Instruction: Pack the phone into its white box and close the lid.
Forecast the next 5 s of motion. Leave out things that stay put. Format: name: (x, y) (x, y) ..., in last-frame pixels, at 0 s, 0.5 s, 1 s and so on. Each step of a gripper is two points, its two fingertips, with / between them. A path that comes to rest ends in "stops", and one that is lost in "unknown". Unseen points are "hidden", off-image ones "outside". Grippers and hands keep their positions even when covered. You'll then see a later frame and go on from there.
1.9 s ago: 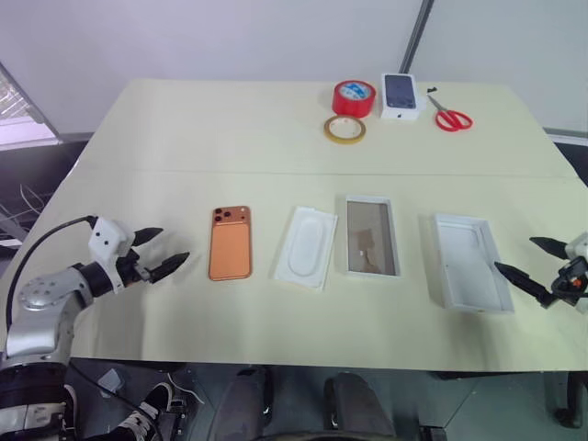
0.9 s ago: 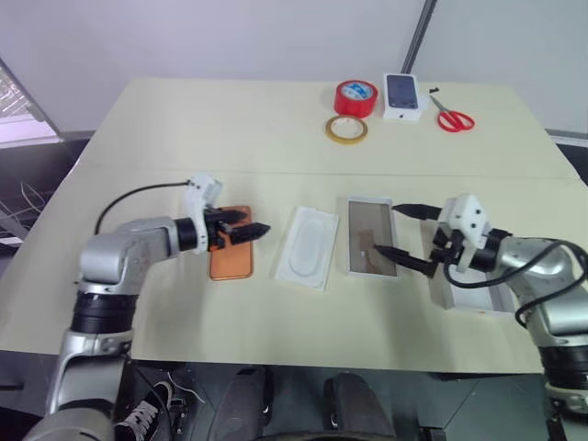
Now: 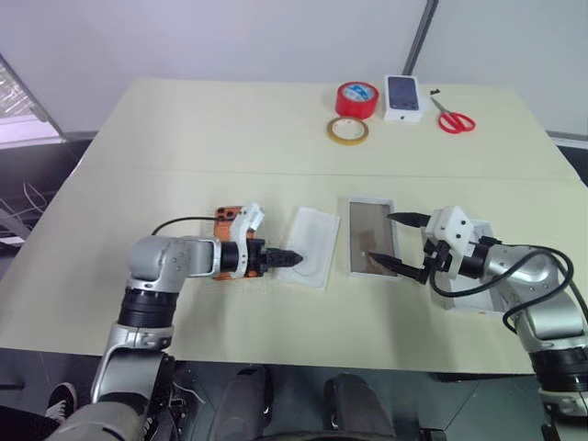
white moulded insert tray: (309, 247) (306, 230) (297, 208) (311, 206) (329, 217) (336, 230) (336, 237) (334, 237) stops
white box base with brown interior: (372, 237) (373, 237) (375, 238) (361, 237) (343, 238) (336, 238) (336, 238) (335, 238) stops
left gripper: (303, 258)/(300, 260) (293, 245)/(291, 246) (285, 225)/(282, 226) (296, 222)/(294, 225) (314, 233)/(311, 235) (324, 236)/(320, 238) (288, 222)/(293, 226) (246, 216)/(254, 221) (231, 227)/(230, 231) (226, 234)/(220, 237) (251, 235)/(246, 238)
right gripper: (387, 216)/(368, 254) (379, 238)/(367, 264) (370, 266)/(366, 277) (368, 265)/(363, 276) (392, 250)/(385, 274) (394, 222)/(383, 250) (354, 223)/(348, 236) (316, 240)/(316, 242) (290, 230)/(289, 233) (263, 233)/(263, 236) (257, 236)/(257, 239)

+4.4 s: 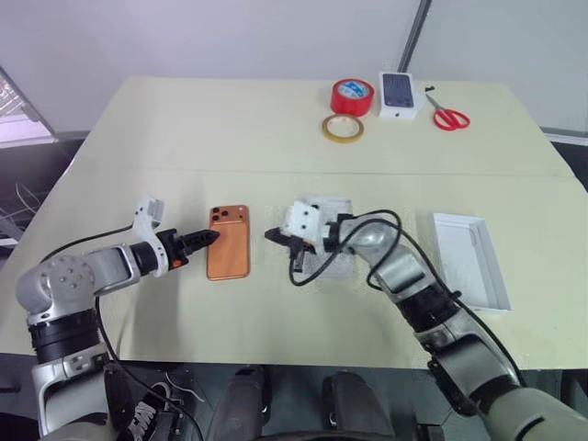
orange phone: (230, 243) (230, 243) (230, 243) (230, 243) (232, 242) (236, 240) (238, 237) (243, 227) (252, 216) (259, 217) (263, 218)
left gripper: (220, 233)/(215, 237) (246, 235)/(241, 238) (251, 236)/(246, 239) (221, 245)/(217, 248) (218, 245)/(214, 249) (230, 240)/(224, 245) (237, 239)/(232, 244) (245, 232)/(240, 236) (255, 222)/(250, 227) (262, 223)/(256, 228) (267, 223)/(261, 229)
right gripper: (265, 232)/(265, 235) (258, 235)/(258, 238) (256, 238)/(256, 241) (258, 239)/(258, 242) (259, 239)/(259, 242) (260, 240)/(260, 243) (259, 242)/(259, 244) (284, 249)/(284, 263) (325, 265)/(325, 286) (329, 274)/(329, 281) (327, 274)/(327, 281)

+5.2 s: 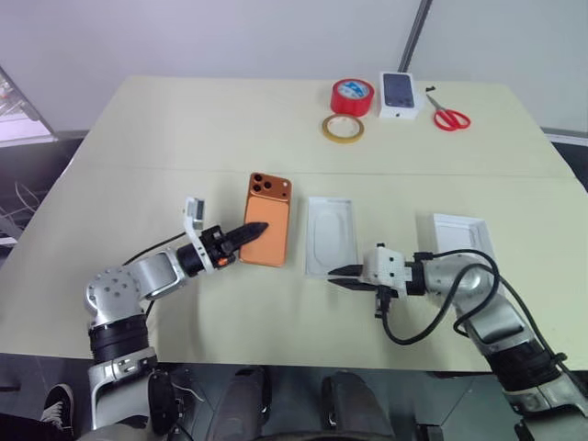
orange phone: (266, 220) (269, 220) (277, 219) (301, 225) (306, 232) (312, 238) (315, 243) (315, 243) (357, 244) (386, 249) (380, 247)
white moulded insert tray: (331, 238) (331, 238) (325, 238) (314, 243) hidden hidden hidden hidden hidden hidden hidden
white box base with brown interior: (331, 239) (331, 239) (325, 239) (314, 244) (315, 244) (315, 244) (315, 244) (315, 244) (357, 246) (387, 251) (381, 249)
white box lid with orange phone picture: (471, 262) (471, 262) (471, 262) (471, 262) (471, 262) (471, 262) (471, 262) (471, 262) (482, 268) stops
left gripper: (269, 224)/(264, 230) (272, 224)/(266, 230) (280, 223)/(275, 229) (302, 228)/(298, 233) (303, 231)/(297, 236) (304, 233)/(297, 239) (298, 231)/(292, 237) (289, 235)/(286, 238) (330, 241)/(329, 242) (360, 247)/(359, 249) (340, 238)/(341, 241)
right gripper: (327, 273)/(327, 280) (328, 273)/(328, 279) (322, 275)/(321, 280) (314, 274)/(312, 283) (330, 254)/(325, 273) (346, 234)/(337, 263) (352, 225)/(343, 253) (349, 237)/(347, 244) (383, 241)/(383, 243) (412, 246)/(412, 249) (414, 246)/(412, 252)

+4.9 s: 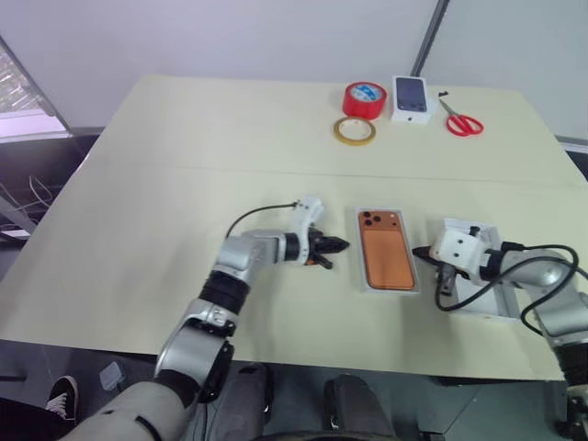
white box lid with orange phone picture: (482, 268) (487, 266) (490, 268) (485, 264) (484, 262) (473, 261) (444, 211) (368, 188) (339, 226) (346, 230) (354, 232)
left gripper: (350, 243)/(348, 245) (300, 216)/(311, 222) (272, 207)/(285, 235) (262, 212)/(272, 250) (269, 227)/(275, 268) (271, 232)/(279, 273) (272, 226)/(281, 266) (275, 211)/(290, 248) (291, 216)/(297, 230) (322, 228)/(324, 232) (337, 228)/(339, 231)
right gripper: (412, 249)/(412, 252) (424, 236)/(414, 254) (444, 260)/(432, 261) (453, 277)/(438, 274) (445, 276)/(430, 274) (444, 273)/(436, 271) (425, 221)/(421, 219) (359, 198)/(355, 195) (336, 237)/(331, 232) (343, 230)/(339, 225) (365, 224)/(361, 219)

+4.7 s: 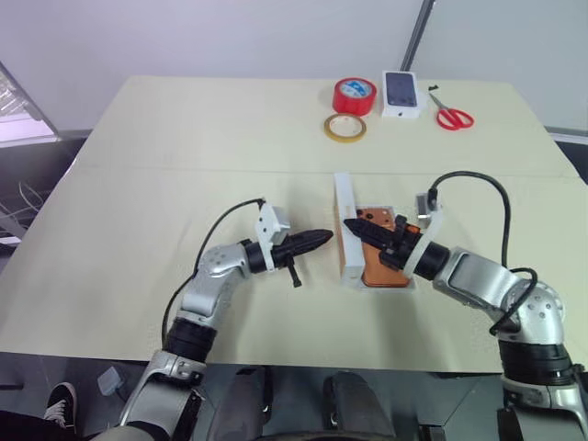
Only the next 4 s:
white box lid with orange phone picture: (349, 230) (357, 233) (365, 236) (371, 238) (379, 241) (392, 245) stops
left gripper: (332, 232)/(334, 234) (340, 226)/(342, 229) (348, 220)/(350, 223) (337, 217)/(339, 220) (349, 230)/(351, 232) (358, 234)/(360, 235) (357, 238)/(359, 240) (374, 221)/(377, 224) (379, 215)/(385, 224)
right gripper: (348, 226)/(344, 220) (377, 223)/(372, 218) (405, 221)/(400, 215) (411, 218)/(409, 215) (408, 224)/(407, 221) (414, 230)/(412, 227) (415, 237)/(413, 235) (410, 227)/(408, 228) (397, 236)/(390, 242)

